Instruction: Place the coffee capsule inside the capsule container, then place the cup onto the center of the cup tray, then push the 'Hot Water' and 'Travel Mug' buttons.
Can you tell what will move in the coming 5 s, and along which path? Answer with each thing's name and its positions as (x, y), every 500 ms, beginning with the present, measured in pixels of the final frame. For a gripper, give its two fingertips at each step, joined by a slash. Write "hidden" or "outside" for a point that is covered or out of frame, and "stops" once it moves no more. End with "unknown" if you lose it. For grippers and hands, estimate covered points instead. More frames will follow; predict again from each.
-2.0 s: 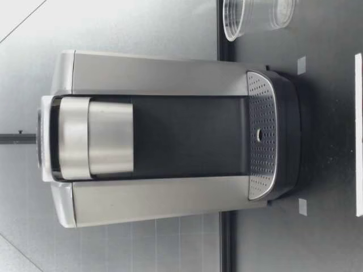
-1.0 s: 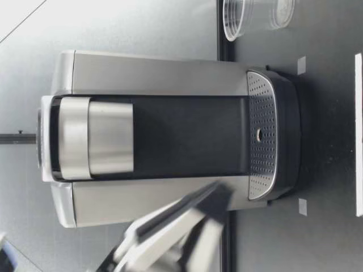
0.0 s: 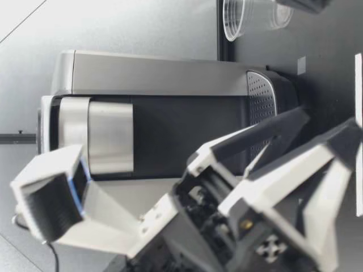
white coffee capsule: hidden hidden hidden hidden hidden hidden (357, 87) (345, 127) (343, 136) stops
silver coffee machine lid: (64, 138) (64, 138) (64, 138) (64, 138) (64, 138) (64, 138) (64, 138) (64, 138) (63, 138) (61, 138) (50, 138)
left gripper: (306, 112)/(358, 123) (339, 90)/(362, 118) (356, 77)/(362, 109) (362, 64)/(362, 102) (362, 60)/(362, 93) (362, 63)/(362, 90) (350, 80)/(362, 102) (323, 122)/(360, 137) (318, 131)/(360, 144) (319, 131)/(361, 144) (315, 130)/(359, 143)
right gripper: (320, 10)/(295, 2) (353, 21)/(330, 6) (362, 20)/(349, 5) (362, 17)/(356, 4) (362, 20)/(358, 6) (337, 19)/(330, 8) (254, 45)/(246, 38) (143, 112)/(145, 105) (96, 125)/(100, 119) (64, 126)/(68, 120) (20, 122)/(23, 116)

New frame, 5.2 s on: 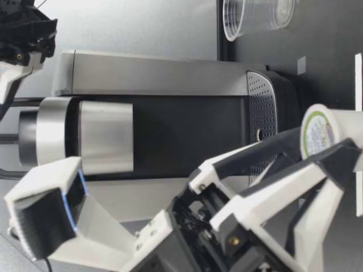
white coffee capsule: (339, 135) (333, 136) (300, 127) (178, 120) (44, 129) (22, 138) (37, 141) (46, 139) (55, 137) (61, 138) (62, 138)
silver coffee machine lid: (43, 138) (28, 138) (21, 138) stops
left gripper: (313, 129)/(357, 142) (305, 127)/(348, 141) (268, 118)/(305, 132) (146, 112)/(176, 125) (23, 122)/(49, 131) (6, 128)/(31, 135) (21, 132)/(50, 138) (33, 133)/(61, 135) (34, 136)/(65, 134) (43, 156)/(71, 153) (81, 184)/(97, 186)
right gripper: (0, 120)/(1, 113) (1, 109)/(4, 104) (2, 104)/(6, 99) (0, 94)/(2, 88) outside outside outside outside outside outside (6, 82)/(12, 81)

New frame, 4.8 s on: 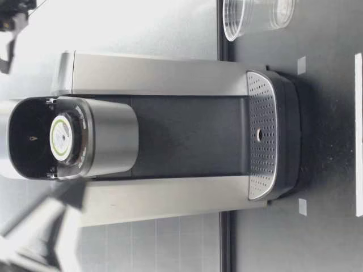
silver coffee machine lid: (19, 138) (22, 138) (29, 138) (50, 138) (63, 138) stops
left gripper: (71, 179)/(86, 180) (97, 190)/(112, 195) (117, 199)/(133, 207) (117, 199)/(133, 207) (118, 200)/(134, 208) (125, 199)/(141, 208) (142, 197)/(160, 205) (155, 194)/(174, 203) (161, 194)/(180, 203) (164, 195)/(182, 204) (165, 195)/(184, 205)
right gripper: (2, 73)/(8, 71) (12, 97)/(19, 95) (18, 117)/(26, 114) (13, 119)/(19, 116) (40, 94)/(46, 91) (83, 15)/(87, 14) outside outside outside outside outside

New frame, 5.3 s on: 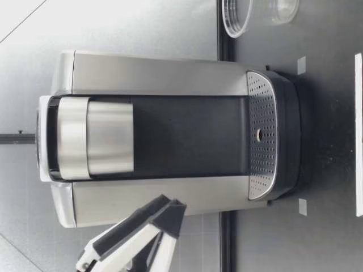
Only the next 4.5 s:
clear plastic cup: (258, 6) (230, 49) (220, 99) (223, 118) (226, 120) (229, 120) (232, 120) stops
left gripper: (166, 196)/(185, 205) (170, 199)/(189, 208) (181, 206)/(200, 215) (189, 213)/(209, 223) (191, 214)/(211, 225) (191, 214)/(211, 225) (191, 214)/(211, 225) (186, 213)/(204, 223) (179, 212)/(195, 220) (100, 204)/(108, 208)
right gripper: outside (203, 31)/(208, 25) (200, 73)/(204, 66) (203, 93)/(207, 86) (204, 96)/(210, 86) (205, 96)/(212, 84) (205, 96)/(215, 82) (189, 71)/(200, 60) (170, 40)/(180, 34) (98, 56)/(105, 55)

